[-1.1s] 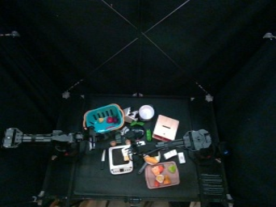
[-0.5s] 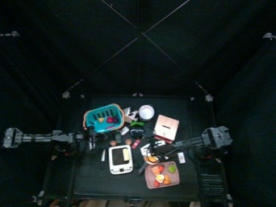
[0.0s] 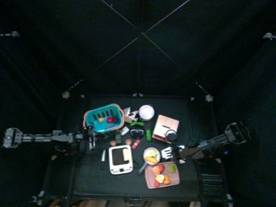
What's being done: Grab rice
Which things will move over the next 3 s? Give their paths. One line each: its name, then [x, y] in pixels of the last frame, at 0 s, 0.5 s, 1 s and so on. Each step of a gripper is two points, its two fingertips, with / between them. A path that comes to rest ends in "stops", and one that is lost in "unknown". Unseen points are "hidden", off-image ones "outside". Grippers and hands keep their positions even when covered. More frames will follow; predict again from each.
white slotted spatula: [171, 152] [181, 158] [184, 159] stops
right gripper: [171, 151]/[171, 154] [180, 157]/[181, 160] [183, 159]/[184, 162] stops

